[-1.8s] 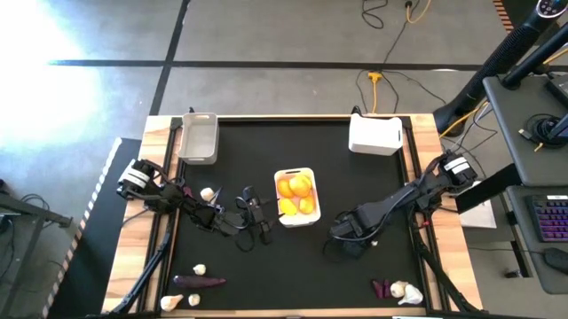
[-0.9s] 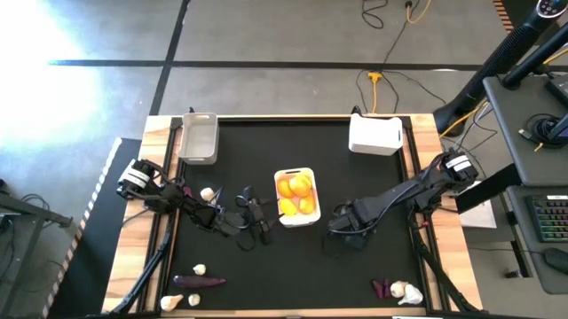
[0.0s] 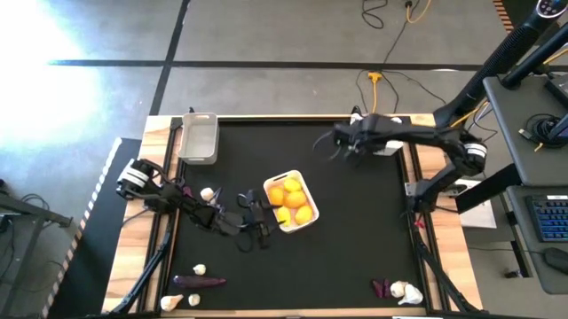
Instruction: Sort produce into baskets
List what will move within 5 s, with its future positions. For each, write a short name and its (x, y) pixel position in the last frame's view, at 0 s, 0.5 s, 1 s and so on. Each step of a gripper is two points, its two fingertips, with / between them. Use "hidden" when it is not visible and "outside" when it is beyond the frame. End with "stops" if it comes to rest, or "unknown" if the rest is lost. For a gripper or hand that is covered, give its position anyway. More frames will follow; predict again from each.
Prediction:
left gripper: (282, 206)/(286, 221) (281, 199)/(285, 215) (279, 169)/(282, 185) (271, 152)/(273, 167) (265, 138)/(271, 148) (260, 124)/(266, 131) (261, 119)/(267, 125) (264, 120)/(270, 128) (269, 126)/(277, 136) (275, 136)/(282, 147) (252, 162)/(256, 175)
right gripper: (342, 130)/(338, 144) (354, 121)/(348, 131) (357, 120)/(350, 128) (357, 121)/(350, 130) (358, 121)/(351, 129) (356, 122)/(350, 128) (352, 124)/(346, 129) (350, 127)/(343, 131) (350, 130)/(343, 134) (351, 126)/(344, 133) (346, 142)/(340, 153)

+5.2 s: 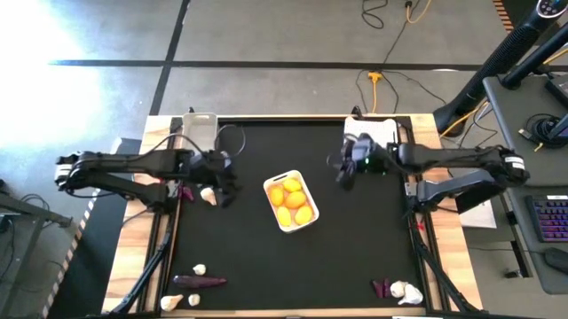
pinkish garlic bulb: (209, 196) (208, 197) (207, 198) (207, 199) (210, 201) (210, 200) (211, 202) (213, 203) (225, 210) (251, 229) (280, 269)
left gripper: (236, 176)/(239, 190) (227, 182)/(230, 196) (218, 187)/(221, 202) (212, 191)/(215, 206) (215, 192)/(215, 208) (214, 194)/(211, 210) (214, 196)/(207, 211) (217, 198)/(209, 210) (228, 205)/(222, 216) (254, 223)/(251, 235) (283, 263)/(281, 274)
right gripper: (342, 154)/(336, 167) (339, 172)/(334, 186) (336, 190)/(332, 204) (334, 205)/(330, 218) (335, 204)/(332, 217) (336, 204)/(333, 217) (336, 203)/(333, 217) (336, 203)/(333, 216) (337, 204)/(333, 218) (337, 207)/(332, 222) (337, 241)/(335, 256)

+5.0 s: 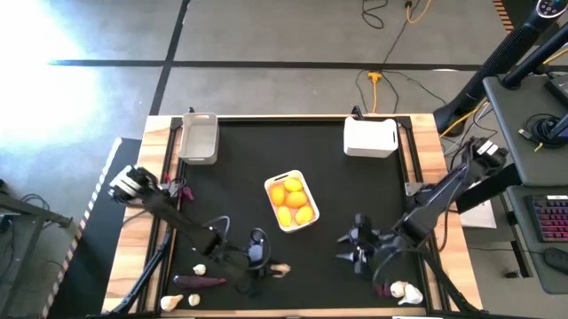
white plastic basket: (371, 137) (371, 137) (371, 137) (371, 137) (371, 137) (371, 137) (371, 137) (371, 137) (365, 139) (359, 140) (358, 140)
pinkish garlic bulb: (280, 269) (282, 269) (287, 272) (291, 275) (296, 275) (304, 261) (339, 169) (352, 125) hidden hidden hidden
left gripper: (283, 263)/(281, 274) (285, 263)/(283, 275) (279, 258)/(279, 271) (273, 253)/(274, 267) (269, 249)/(271, 264) (272, 250)/(273, 265) (272, 249)/(274, 265) (273, 248)/(275, 264) (260, 235)/(260, 251) (246, 222)/(246, 237) (240, 191)/(246, 210)
right gripper: (337, 241)/(335, 256) (335, 260)/(332, 275) (320, 264)/(318, 278) (305, 268)/(303, 282) (295, 269)/(293, 282) (304, 255)/(300, 269) (343, 164)/(335, 175) (356, 121)/(348, 129) (349, 126)/(342, 136) (342, 132)/(335, 144) (330, 198)/(326, 214)

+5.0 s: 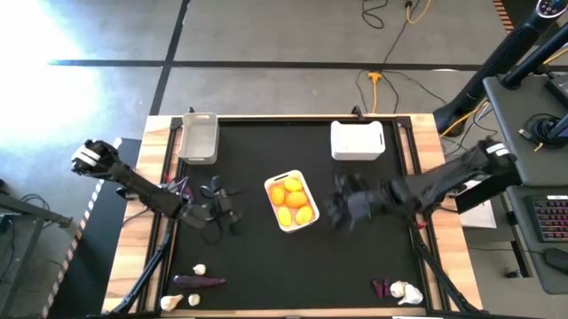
left gripper: (240, 191)/(246, 210) (246, 186)/(248, 206) (248, 193)/(249, 214) (248, 201)/(250, 222) (249, 195)/(252, 217) (248, 190)/(252, 211) (246, 192)/(252, 210) (241, 193)/(248, 208) (235, 193)/(239, 209) stops
right gripper: (330, 198)/(326, 214) (326, 255)/(322, 269) (357, 282)/(359, 297) (390, 284)/(397, 297) (397, 281)/(399, 296) (386, 278)/(389, 291) (360, 246)/(361, 258) (345, 171)/(343, 183) (346, 144)/(342, 156) (351, 186)/(347, 200) (356, 229)/(351, 245)

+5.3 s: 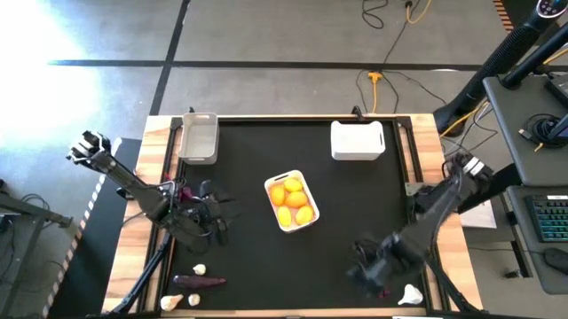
small purple vegetable: (377, 288) hidden hidden hidden hidden (341, 283) stops
small purple vegetable: (385, 286) hidden hidden hidden hidden hidden (352, 245) (352, 253) stops
left gripper: (236, 198)/(242, 214) (240, 198)/(247, 214) (243, 198)/(251, 214) (245, 197)/(253, 212) (246, 195)/(254, 211) (249, 192)/(257, 208) (250, 191)/(257, 206) (249, 191)/(256, 206) (243, 169)/(249, 180) (236, 147)/(242, 154) (227, 133)/(233, 139)
right gripper: (359, 254)/(354, 271) (382, 267)/(376, 285) (405, 279)/(397, 298) (415, 287)/(409, 305) (403, 282)/(398, 298) (359, 248)/(356, 263) (343, 182)/(342, 196) (351, 131)/(347, 144) (344, 135)/(341, 148) (338, 138)/(335, 152) (328, 153)/(327, 168)

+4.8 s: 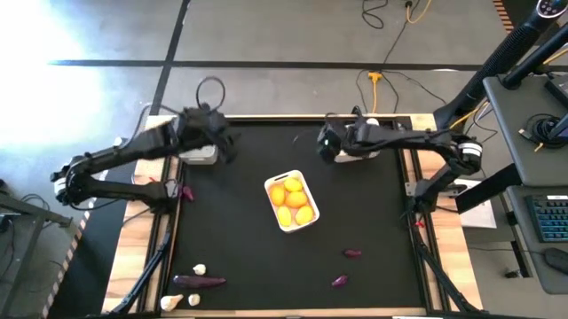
left gripper: (233, 134)/(238, 139) (218, 133)/(225, 140) (218, 178)/(219, 186) (217, 222)/(213, 231) (215, 252)/(207, 260) (210, 260)/(200, 264) (207, 267)/(195, 266) (204, 268)/(194, 264) (218, 250)/(209, 246) (249, 193)/(241, 195) (267, 114)/(262, 121)
right gripper: (335, 140)/(332, 154) (319, 174)/(319, 188) (319, 175)/(319, 190) (319, 177)/(319, 192) (318, 179)/(318, 194) (316, 182)/(316, 198) (316, 189)/(316, 204) (318, 200)/(318, 215) (321, 204)/(320, 219) (322, 194)/(320, 209) (320, 168)/(317, 183)

